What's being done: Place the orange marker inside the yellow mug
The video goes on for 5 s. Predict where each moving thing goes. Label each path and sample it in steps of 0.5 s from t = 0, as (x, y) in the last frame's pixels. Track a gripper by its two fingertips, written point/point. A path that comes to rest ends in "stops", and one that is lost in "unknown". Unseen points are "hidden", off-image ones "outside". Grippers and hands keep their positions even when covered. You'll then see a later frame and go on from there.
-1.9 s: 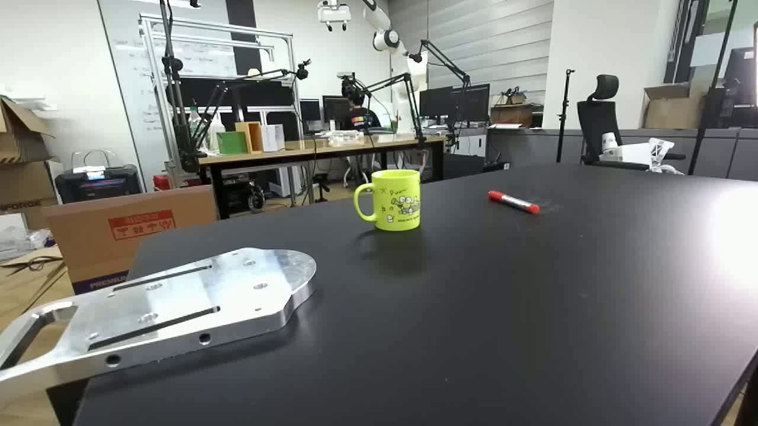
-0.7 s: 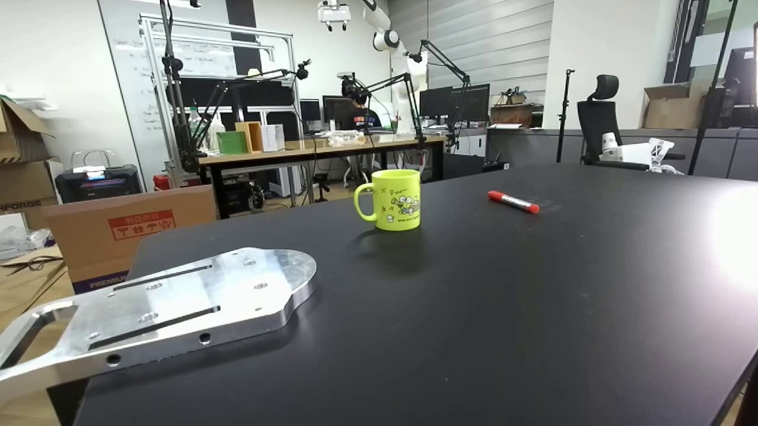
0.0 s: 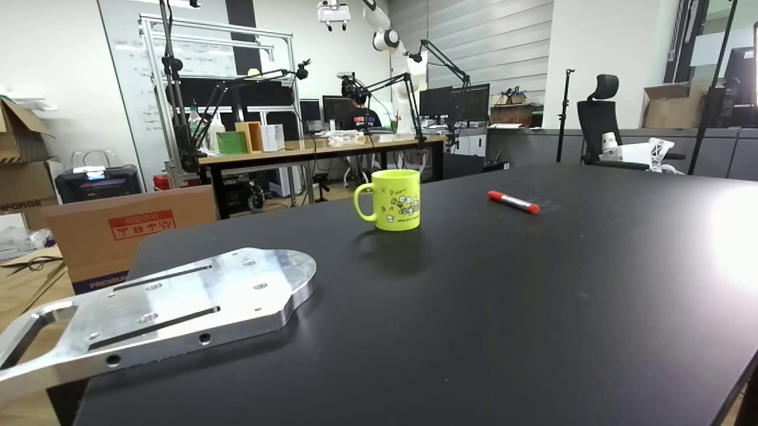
gripper: outside (676, 13)/(638, 4) (646, 26)/(604, 18) (646, 26)/(604, 18) (637, 26)/(595, 18) (599, 38)/(560, 32) (545, 71)/(510, 68) (537, 110)/(502, 108) (546, 137)/(510, 136) (550, 155)/(514, 155) (549, 157)/(513, 157)

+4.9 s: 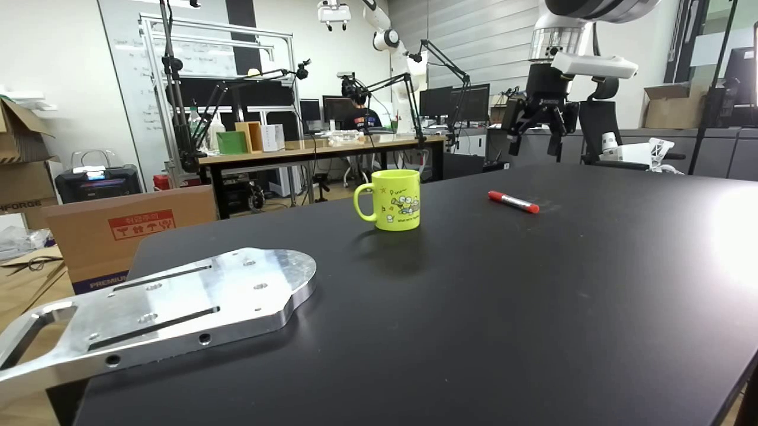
orange marker: (513, 201) (513, 201) (513, 201) (517, 201) (521, 198) (515, 189) (485, 173) (453, 159) (437, 141) (420, 124) (412, 140)
gripper: (550, 155)/(514, 155) (544, 178)/(509, 178) (542, 200)/(509, 201) (536, 206)/(519, 207) (535, 206)/(526, 207) (527, 195)/(517, 194) (491, 178)/(482, 176) (452, 160)/(443, 158) (428, 128)/(418, 124) (424, 120)/(414, 116) (411, 126)/(401, 121)

